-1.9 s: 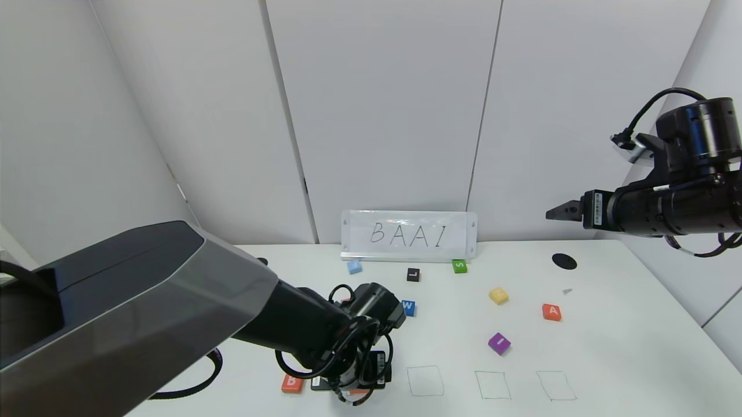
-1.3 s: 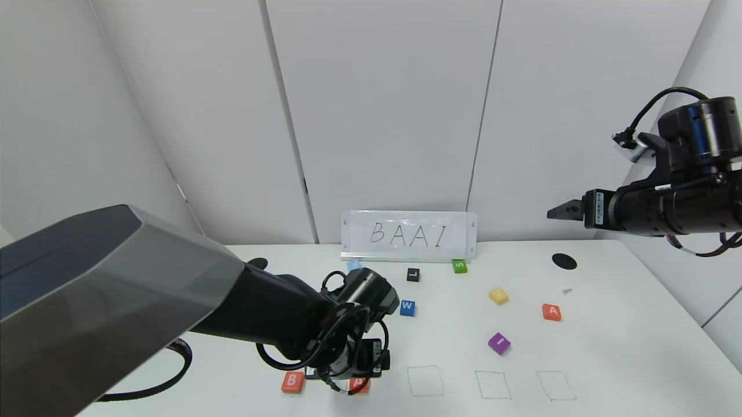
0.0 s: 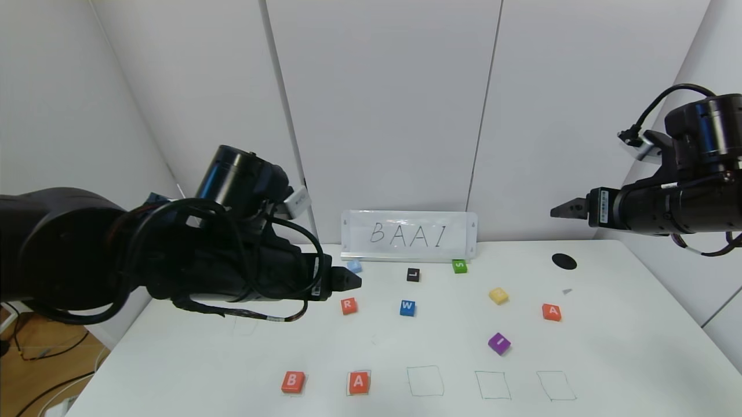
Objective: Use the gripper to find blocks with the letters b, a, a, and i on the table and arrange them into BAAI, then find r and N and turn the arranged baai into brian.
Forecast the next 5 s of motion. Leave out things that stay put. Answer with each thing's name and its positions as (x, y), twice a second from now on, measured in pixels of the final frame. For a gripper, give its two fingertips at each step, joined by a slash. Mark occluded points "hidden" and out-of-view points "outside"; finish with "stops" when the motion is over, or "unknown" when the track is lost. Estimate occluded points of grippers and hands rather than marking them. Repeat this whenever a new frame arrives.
robot's left gripper: (299, 281)/(356, 283) (269, 256)/(323, 255) (258, 247)/(314, 245) (258, 247)/(313, 244) (261, 250)/(316, 248) (262, 251)/(317, 249) stops
robot's right gripper: (557, 216)/(612, 225) (562, 222)/(619, 232) (563, 248)/(621, 261) (554, 272)/(609, 286) (543, 287)/(595, 300) (540, 300)/(590, 313) (538, 306)/(587, 319) (537, 310)/(585, 323) (536, 313)/(585, 325) (542, 315)/(581, 324) (553, 319)/(567, 322)

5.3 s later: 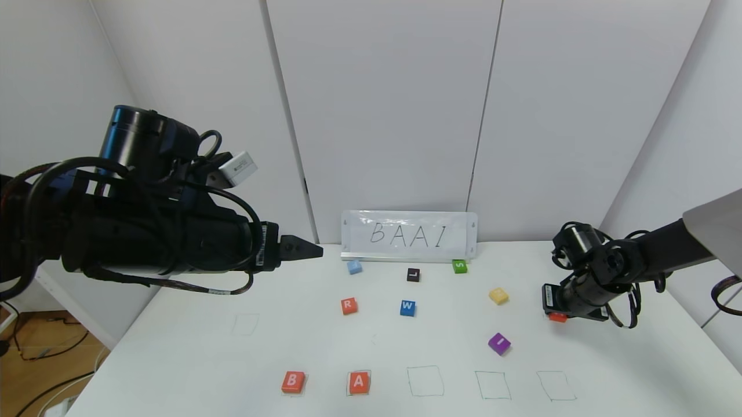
red letter A block: (558, 314) (556, 311) (540, 307) (522, 303) hidden hidden hidden hidden hidden hidden hidden
robot's right gripper: (553, 319)/(567, 322) (550, 314)/(565, 317) (536, 307)/(551, 310) (505, 311)/(521, 312) (463, 332)/(479, 332) (427, 354)/(443, 353) (408, 378)/(424, 375) (415, 385)/(430, 383) (417, 387)/(432, 385) stops

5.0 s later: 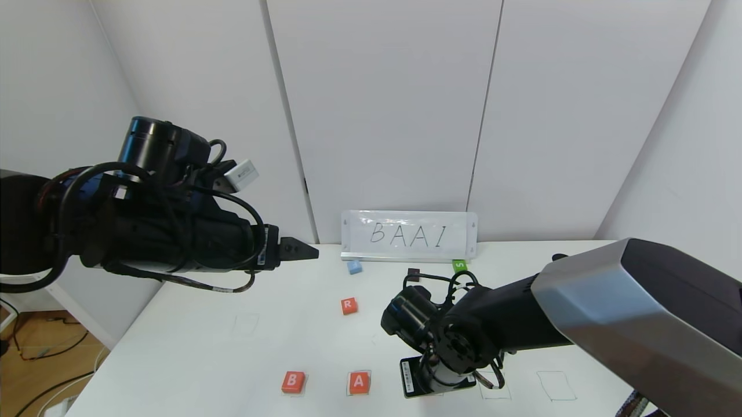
robot's right gripper: (421, 391)/(436, 389) (417, 392)/(437, 388) (407, 393)/(447, 387) (404, 384)/(453, 377) (417, 365)/(471, 361) (453, 387)/(517, 381) (467, 405)/(541, 416) outside (518, 406)/outside (494, 364)/(571, 411) (491, 342)/(554, 382)

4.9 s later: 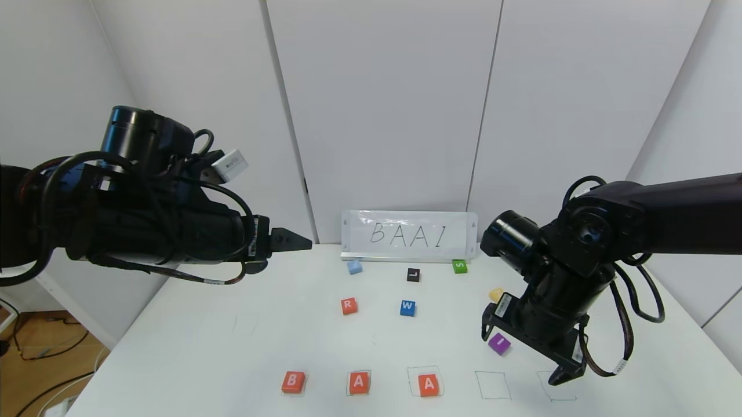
robot's right gripper: (490, 344)/(556, 386) (489, 341)/(546, 378) (485, 341)/(539, 376) (485, 341)/(537, 375) (483, 336)/(533, 370) (483, 334)/(531, 367) (483, 334)/(531, 367) (486, 335)/(534, 367) (489, 338)/(527, 364) (499, 346)/(513, 355) (499, 346)/(513, 355)

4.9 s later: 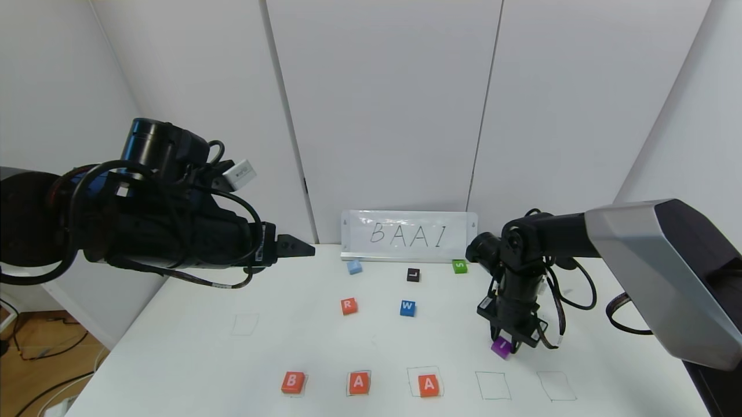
purple letter I block: (502, 346) (504, 343) (511, 339) (510, 346) (507, 356) (504, 365) (501, 371) (498, 377) (496, 382) stops
robot's right gripper: (499, 346)/(513, 355) (502, 341)/(516, 350) (508, 338)/(525, 346) (503, 343)/(521, 349) (497, 354)/(513, 357) (497, 371)/(514, 371) (490, 374)/(506, 374) (491, 383)/(507, 383) (489, 386)/(505, 386) stops

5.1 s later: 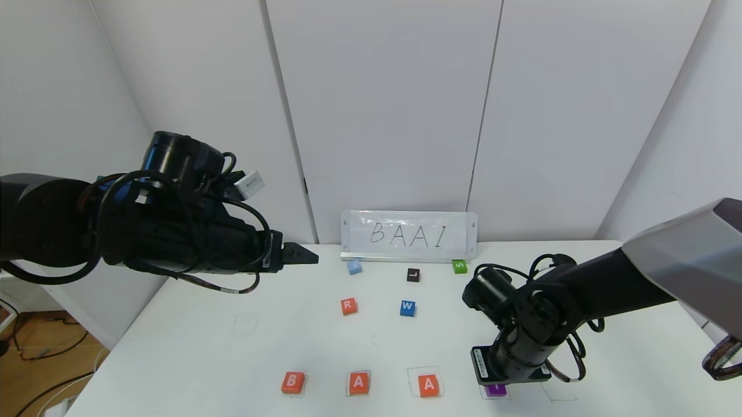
robot's left gripper: (265, 264)/(315, 261) (265, 264)/(315, 261) (265, 264)/(315, 261) (265, 264)/(315, 261) (265, 264)/(316, 262) (265, 264)/(316, 262) (265, 264)/(315, 262) (262, 261)/(314, 259) (229, 260)/(290, 263) (115, 294)/(195, 313) outside/(45, 373)
robot's right gripper: (490, 390)/(506, 389) (490, 390)/(506, 390) (480, 391)/(516, 390) (474, 390)/(521, 389) (471, 390)/(523, 388) (471, 387)/(524, 385) (478, 366)/(532, 365) (490, 358)/(546, 354) (520, 350)/(582, 347) (640, 373)/(713, 367) outside

